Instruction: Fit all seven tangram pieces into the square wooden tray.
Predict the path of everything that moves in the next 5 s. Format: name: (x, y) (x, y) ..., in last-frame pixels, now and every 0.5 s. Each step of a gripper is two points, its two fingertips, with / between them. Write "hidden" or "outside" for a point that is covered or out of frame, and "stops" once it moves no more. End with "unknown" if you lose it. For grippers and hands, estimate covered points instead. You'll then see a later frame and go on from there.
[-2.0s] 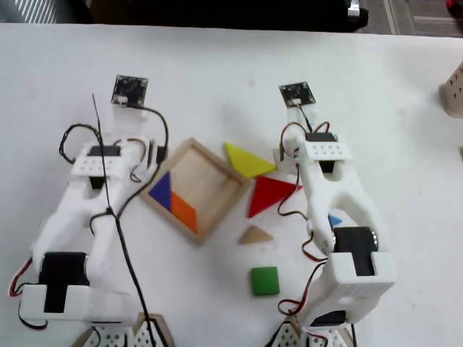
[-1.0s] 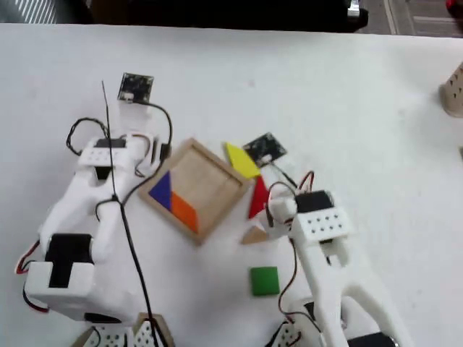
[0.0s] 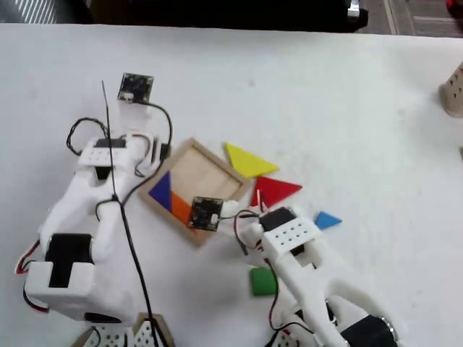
right gripper: (258, 254)/(265, 231) (259, 257)/(262, 231) (259, 255)/(258, 228) (260, 251)/(257, 226) (260, 251)/(256, 226) (259, 257)/(258, 229) (257, 255)/(255, 227) (258, 251)/(257, 225) (255, 249)/(262, 225) (258, 247)/(267, 225) (261, 245)/(272, 227)

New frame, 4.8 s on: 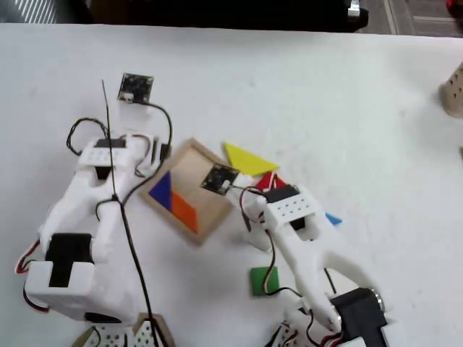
right gripper: (260, 247)/(271, 226) (263, 243)/(274, 230) (263, 243)/(274, 230) (263, 243)/(275, 230) (263, 243)/(275, 231) (264, 241)/(276, 229) (265, 228)/(277, 217) (225, 192)/(238, 183) (201, 179)/(215, 169) (221, 181)/(235, 173) (258, 185)/(272, 181)

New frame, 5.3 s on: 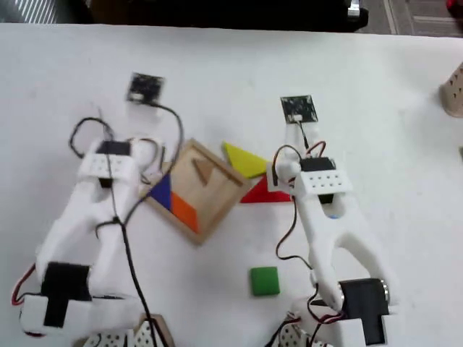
left gripper: (146, 171)/(137, 169) (221, 190)/(214, 186) (208, 188)/(200, 184) (194, 186)/(186, 183) (183, 184)/(174, 182) (181, 180)/(172, 179) (179, 177)/(170, 176) (185, 179)/(176, 176) (184, 176)/(176, 174) (184, 174)/(176, 172) (193, 173)/(185, 170)

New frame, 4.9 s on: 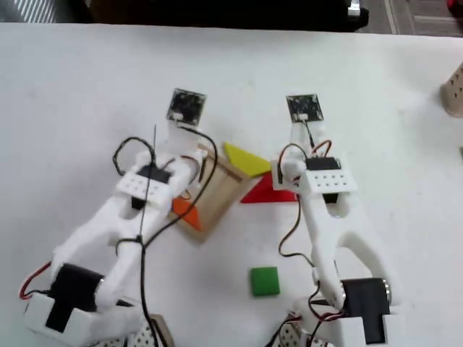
small tan wooden triangle: hidden hidden hidden hidden hidden (178, 155) hidden hidden hidden hidden (167, 155)
square wooden tray: (198, 189) (198, 189) (198, 189) (194, 186) (192, 185) (192, 185) (192, 185) (192, 185) (188, 180) stops
left gripper: (192, 176)/(184, 173) (195, 163)/(187, 160) (185, 162)/(177, 160) (188, 166)/(180, 162) (181, 167)/(173, 164) (168, 168)/(159, 166) (174, 175)/(166, 171) (186, 182)/(178, 178) (180, 175)/(172, 171) (168, 174)/(160, 170) (157, 169)/(148, 166)
right gripper: (284, 187)/(298, 185) (284, 187)/(298, 185) (284, 187)/(298, 185) (284, 187)/(298, 185) (285, 188)/(298, 186) (285, 189)/(299, 187) (286, 194)/(299, 191) (287, 200)/(300, 197) (287, 200)/(300, 197) (293, 205)/(308, 202) (312, 219)/(329, 219)

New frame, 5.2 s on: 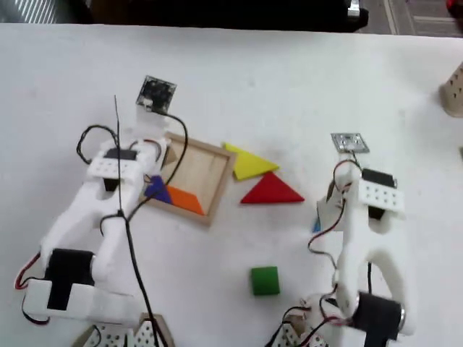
small blue triangle: (323, 224) (323, 224) (323, 224) (321, 226) (310, 226) (313, 227) (316, 229) (320, 233) (319, 234) (294, 209) (266, 194)
left gripper: (154, 165)/(145, 162) (154, 165)/(145, 162) (154, 165)/(145, 162) (154, 165)/(145, 162) (154, 165)/(145, 162) (154, 165)/(145, 162) (154, 165)/(145, 162) (154, 165)/(145, 162) (154, 165)/(145, 162) (143, 160)/(134, 158) (139, 156)/(130, 155)
right gripper: (322, 227)/(340, 228) (320, 226)/(342, 228) (315, 216)/(337, 219) (309, 217)/(331, 218) (287, 221)/(310, 214) (294, 231)/(318, 225) (296, 232)/(320, 225) (301, 231)/(325, 226) (308, 231)/(325, 227) (283, 206)/(299, 202) (270, 192)/(287, 187)

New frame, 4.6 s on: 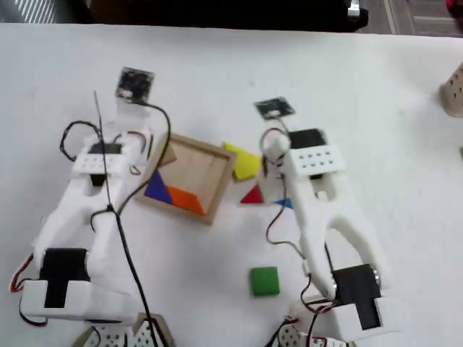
small blue triangle: (287, 203) (261, 192) (235, 181) (209, 170) (209, 170) hidden hidden (180, 180) hidden hidden hidden
left gripper: (140, 159)/(132, 158) (138, 155)/(130, 154) (136, 150)/(128, 150) (135, 146)/(126, 146) (184, 176)/(176, 173) (219, 176)/(211, 174) (207, 176)/(199, 174) (190, 175)/(182, 173) (186, 175)/(177, 173) (187, 178)/(179, 176) (189, 181)/(180, 178)
right gripper: (276, 200)/(293, 195) (268, 190)/(285, 186) (260, 180)/(277, 176) (252, 171)/(269, 166) (281, 197)/(299, 194) (288, 192)/(305, 190) (289, 192)/(306, 189) (287, 192)/(305, 190) stops

